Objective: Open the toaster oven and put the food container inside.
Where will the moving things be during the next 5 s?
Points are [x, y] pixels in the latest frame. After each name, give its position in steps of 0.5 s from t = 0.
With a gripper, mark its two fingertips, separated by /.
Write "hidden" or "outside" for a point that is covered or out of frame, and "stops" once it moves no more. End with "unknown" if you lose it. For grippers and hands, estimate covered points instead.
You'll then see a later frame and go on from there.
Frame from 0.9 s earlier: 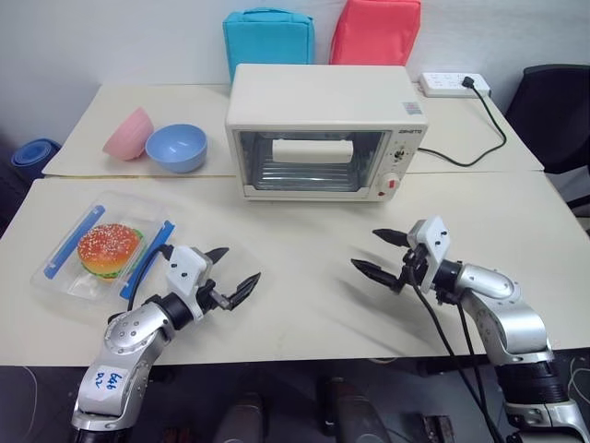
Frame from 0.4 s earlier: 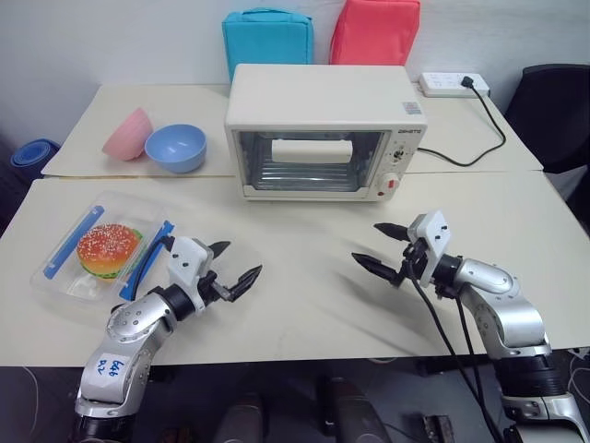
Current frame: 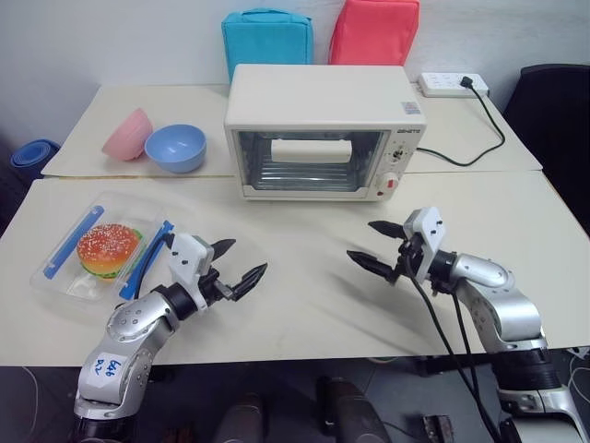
clear food container with burger: [104, 248] [104, 248] [104, 248] [104, 248] [104, 248] [104, 248] [104, 248] [108, 246] [110, 245] [110, 245] [115, 238]
glass toaster oven door: [308, 162] [308, 162] [308, 162] [308, 173] [309, 184] [307, 207] [306, 229] [310, 228] stops
left gripper: [236, 240]/[268, 263] [232, 181]/[266, 211] [221, 168]/[258, 197] [226, 151]/[241, 163] [239, 148]/[241, 151] [257, 193]/[258, 196] [274, 238]/[275, 242] [183, 234]/[210, 236] [107, 251]/[142, 246] [96, 270]/[105, 272] [85, 275]/[88, 279]
right gripper: [368, 223]/[347, 251] [350, 165]/[326, 194] [343, 159]/[314, 185] [343, 177]/[313, 204] [347, 192]/[318, 222] [367, 208]/[347, 245] [386, 223]/[375, 269] [346, 206]/[344, 255] [331, 202]/[331, 249] [335, 204]/[333, 251] [347, 198]/[339, 245]

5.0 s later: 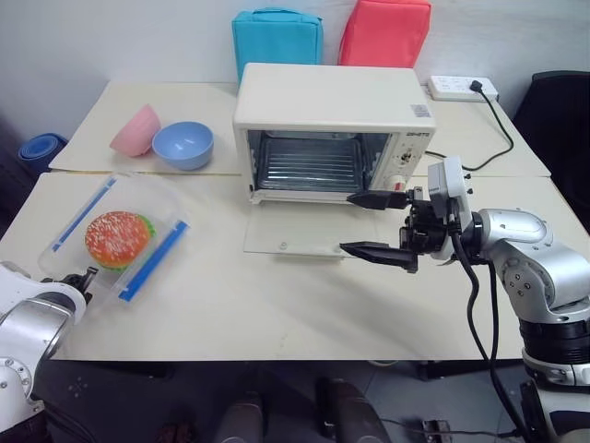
clear food container with burger: [115, 238] [171, 224] [287, 207] [317, 210] [312, 210] [315, 209] [315, 174] [311, 158] [304, 160] [300, 161] [300, 158]
glass toaster oven door: [312, 227] [314, 229] [314, 229] [314, 229] [314, 229] [314, 229] [314, 229] [310, 229] [304, 230] [301, 214] [301, 171]
left gripper: [85, 275]/[88, 279] [126, 234]/[130, 246] [233, 200]/[235, 212] [273, 184]/[274, 189] [242, 169]/[243, 172] [269, 230]/[269, 234] [282, 195]/[283, 198] [251, 177]/[255, 187] [201, 197]/[207, 236] [187, 194]/[194, 244] [171, 190]/[182, 238]
right gripper: [347, 198]/[339, 245] [360, 204]/[352, 248] [393, 211]/[379, 254] [404, 212]/[384, 253] [400, 228]/[387, 260] [355, 253]/[352, 261] [336, 208]/[335, 211] [348, 227]/[347, 230] [364, 269]/[363, 272] [353, 233]/[352, 235] [419, 185]/[406, 208]

